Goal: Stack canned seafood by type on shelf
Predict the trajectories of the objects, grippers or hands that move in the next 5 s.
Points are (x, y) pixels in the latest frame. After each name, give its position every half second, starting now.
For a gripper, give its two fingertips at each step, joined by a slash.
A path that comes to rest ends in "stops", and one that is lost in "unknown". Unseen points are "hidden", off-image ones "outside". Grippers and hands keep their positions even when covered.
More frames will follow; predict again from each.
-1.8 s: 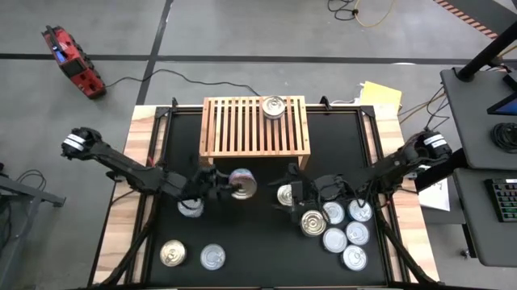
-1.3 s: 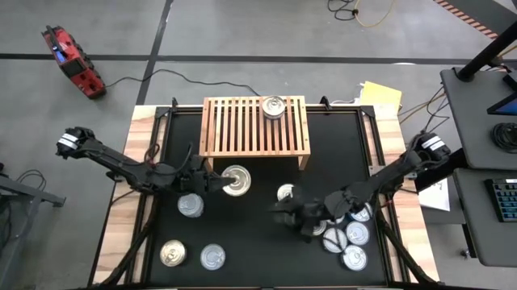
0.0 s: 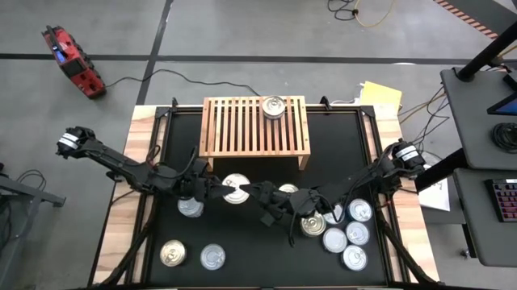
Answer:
gold-lidded can with pink label: (236, 188) (238, 178) (239, 164) (243, 149) (247, 135) (262, 108) (272, 99) stops
left gripper: (235, 188)/(232, 192) (231, 182)/(225, 172) (233, 167)/(227, 160) (230, 158)/(229, 162) (227, 149)/(231, 163) (221, 150)/(217, 166) (218, 151)/(210, 167) stops
right gripper: (239, 187)/(244, 193) (242, 176)/(246, 183) (243, 161)/(247, 168) (248, 147)/(251, 154) (252, 134)/(255, 141) (266, 107)/(268, 116) (276, 96)/(276, 106) stops

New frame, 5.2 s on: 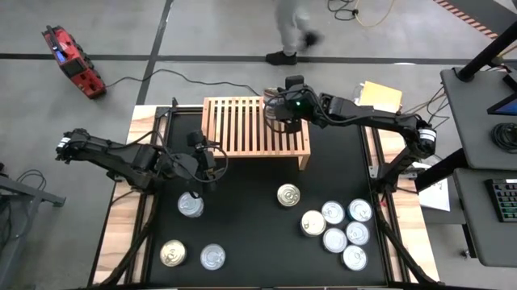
left gripper: (217, 154)/(212, 171) (217, 154)/(212, 171) (217, 154)/(212, 171) (217, 154)/(212, 171) (217, 154)/(212, 171) (217, 154)/(212, 171) (219, 156)/(214, 174) (222, 158)/(217, 177) stops

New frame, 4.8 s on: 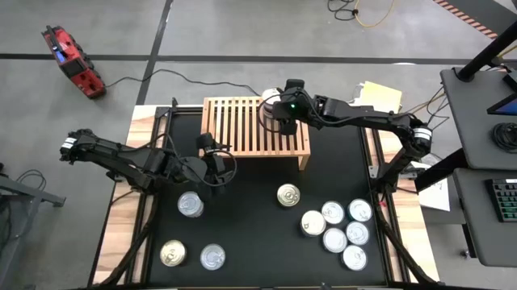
left gripper: (224, 160)/(218, 180) (224, 160)/(218, 180) (224, 160)/(218, 180) (224, 160)/(218, 180) (224, 160)/(218, 180) (224, 160)/(218, 180) (224, 160)/(218, 180) (224, 160)/(218, 180) (224, 160)/(218, 180) (224, 161)/(218, 181) (219, 171)/(211, 192)
right gripper: (276, 89)/(271, 112) (278, 90)/(271, 115) (278, 89)/(271, 115) (279, 89)/(272, 115) (283, 91)/(275, 120) (279, 112)/(276, 137) (282, 105)/(277, 130) (282, 101)/(277, 125) (285, 95)/(278, 119) (285, 98)/(279, 122) (279, 135)/(278, 159)

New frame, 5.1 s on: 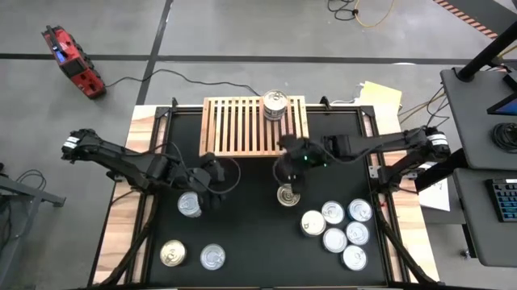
silver can: (191, 204) hidden hidden (191, 204) (191, 204) (191, 204) (191, 204) hidden hidden hidden (170, 185)
left gripper: (218, 174)/(209, 195) (213, 197)/(202, 217) (199, 198)/(184, 215) (198, 196)/(182, 213) (198, 196)/(182, 213) (198, 197)/(183, 213) (196, 196)/(183, 213) (186, 187)/(174, 204) (186, 190)/(173, 207) (186, 193)/(173, 210) (185, 193)/(172, 211)
right gripper: (278, 143)/(277, 168) (282, 171)/(280, 195) (285, 178)/(282, 197) (282, 188)/(280, 197) stops

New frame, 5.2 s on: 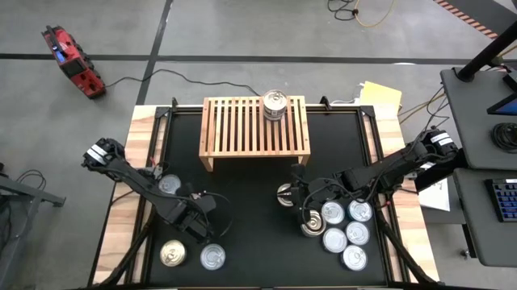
silver can: (170, 185) hidden (168, 187) (168, 187) hidden hidden (179, 189) hidden hidden hidden hidden
gold pull-tab can: hidden hidden (191, 207) (191, 207) (197, 211) (199, 213) stops
left gripper: (185, 193)/(171, 211) (180, 181)/(166, 202) (176, 175)/(163, 198) (175, 175)/(164, 197) (179, 175)/(170, 195) (182, 176)/(173, 196) (184, 179)/(175, 199) (185, 177)/(177, 196) (189, 176)/(181, 195) (199, 180)/(192, 199) (215, 187)/(208, 206)

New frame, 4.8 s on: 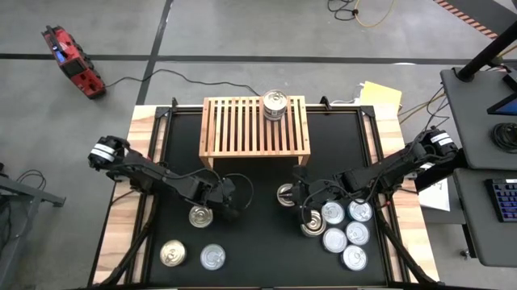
left gripper: (208, 184)/(201, 203) (224, 191)/(217, 211) (233, 193)/(225, 215) (225, 191)/(217, 216) (215, 190)/(206, 214) (211, 187)/(202, 212) (216, 187)/(207, 212) (223, 188)/(215, 212) (224, 189)/(216, 213) (222, 189)/(213, 213) (220, 189)/(211, 213)
right gripper: (280, 191)/(279, 197) (280, 191)/(279, 197) (277, 196)/(276, 201) (279, 204)/(279, 209) (269, 206)/(269, 210) (255, 207)/(255, 212) (245, 205)/(247, 212) (243, 200)/(244, 212) stops

